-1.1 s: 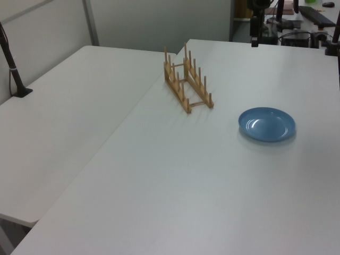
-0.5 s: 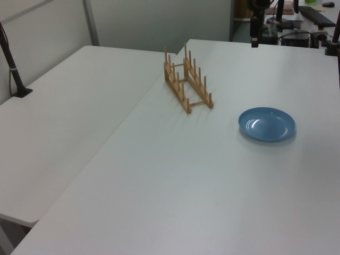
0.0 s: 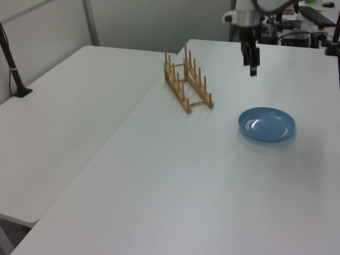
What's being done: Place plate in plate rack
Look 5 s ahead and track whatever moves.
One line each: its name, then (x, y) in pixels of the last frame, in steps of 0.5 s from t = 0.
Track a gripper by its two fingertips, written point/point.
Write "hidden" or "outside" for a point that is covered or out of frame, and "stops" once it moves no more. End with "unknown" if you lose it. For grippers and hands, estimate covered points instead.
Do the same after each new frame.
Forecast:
blue plate: (267, 124) (266, 125) (258, 125) (237, 106) (212, 66) (194, 41) (193, 46) (192, 56) (196, 69) (193, 71) (193, 71)
gripper: (247, 67)/(253, 77) (240, 111)/(247, 118) (242, 115)/(243, 116) (231, 87)/(231, 88) (217, 44)/(217, 44) (209, 19)/(208, 20) (207, 28)/(206, 29) (206, 35)/(205, 36) (205, 41)/(202, 47) (205, 30)/(194, 45) (205, 40)/(190, 51)

